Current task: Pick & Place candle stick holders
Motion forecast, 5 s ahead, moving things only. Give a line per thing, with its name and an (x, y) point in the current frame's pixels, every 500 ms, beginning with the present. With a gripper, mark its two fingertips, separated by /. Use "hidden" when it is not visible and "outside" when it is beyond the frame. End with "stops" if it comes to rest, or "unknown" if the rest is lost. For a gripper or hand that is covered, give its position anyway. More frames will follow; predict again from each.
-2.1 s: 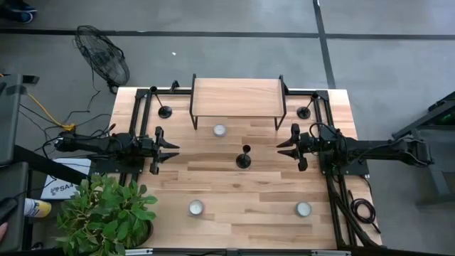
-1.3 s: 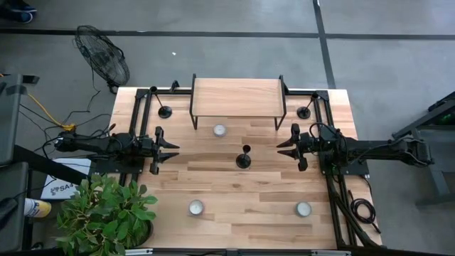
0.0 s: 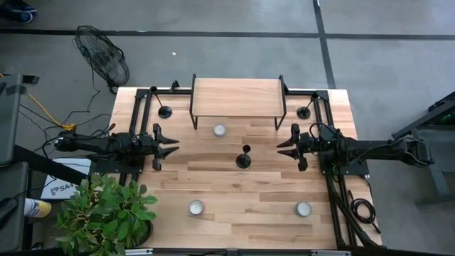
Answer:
robot's left gripper: (178, 140)/(179, 145) (171, 122)/(172, 125) (165, 112)/(167, 115) (157, 99)/(169, 104) (150, 103)/(163, 106) (149, 108)/(161, 110) (147, 109)/(159, 110) (147, 106)/(158, 106) (148, 101)/(160, 100) (149, 94)/(160, 94) (147, 92)/(159, 91)

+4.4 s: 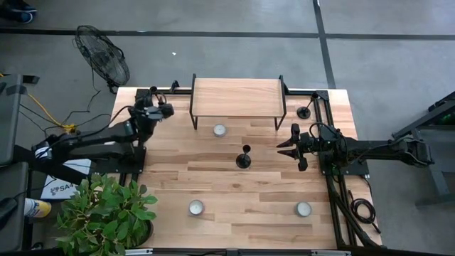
tall black candlestick holder: (161, 104) (161, 104) (161, 104) (161, 104) (161, 104) (164, 99) (165, 88) (167, 75) (180, 69) (190, 72) (198, 79)
robot's left gripper: (149, 97)/(161, 96) (147, 92)/(158, 91) (146, 89)/(158, 88) (148, 89)/(156, 88) (152, 89)/(157, 89) (156, 87)/(160, 87) (156, 73)/(161, 74) (157, 58)/(163, 59) (175, 51)/(180, 53) (184, 53)/(189, 55) (195, 63)/(199, 66)

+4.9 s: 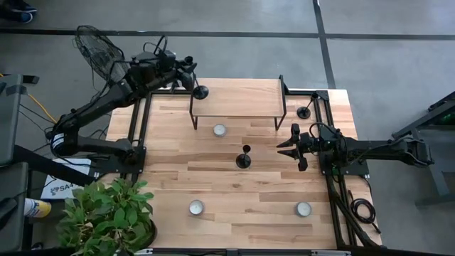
tall black candlestick holder: (196, 79) (205, 81) (205, 75) (204, 70) (203, 71) stops
robot's left gripper: (193, 61)/(197, 63) (201, 65)/(206, 67) (207, 56)/(213, 58) (200, 52)/(205, 52) (201, 54)/(206, 54) (197, 53)/(202, 53) (196, 54)/(202, 54) (197, 55)/(204, 55) (197, 54)/(203, 55) (193, 54)/(201, 56) (191, 54)/(204, 57)

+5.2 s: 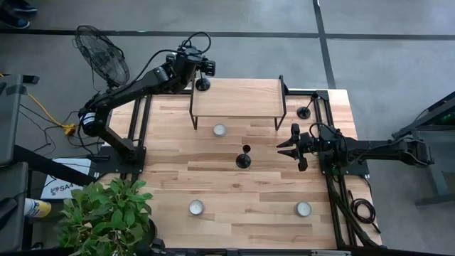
robot's left gripper: (191, 54)/(204, 56) (194, 57)/(207, 60) (191, 63)/(204, 66) (198, 74)/(210, 81) (217, 97)/(224, 108) (230, 121)/(233, 133) (232, 142)/(233, 156) (234, 144)/(237, 158) (227, 132)/(237, 143) (238, 149)/(249, 158) (239, 148)/(250, 156)

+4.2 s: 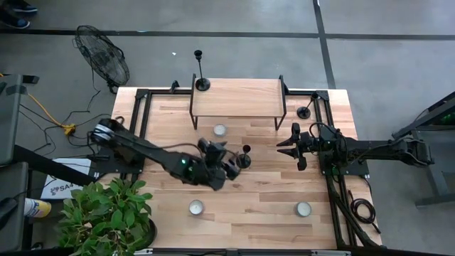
short black candlestick holder: (244, 157) (244, 157) (244, 157) (244, 157) (244, 157) (245, 155) (247, 153) (247, 143) (243, 129) (239, 115) (232, 96)
robot's left gripper: (228, 142)/(239, 152) (238, 149)/(249, 158) (241, 148)/(251, 156) (243, 145)/(253, 153) (243, 144)/(254, 151) (246, 145)/(251, 149) (248, 142)/(253, 146) (255, 130)/(261, 135) (243, 113)/(250, 117) (239, 100)/(246, 103) (231, 80)/(237, 81)

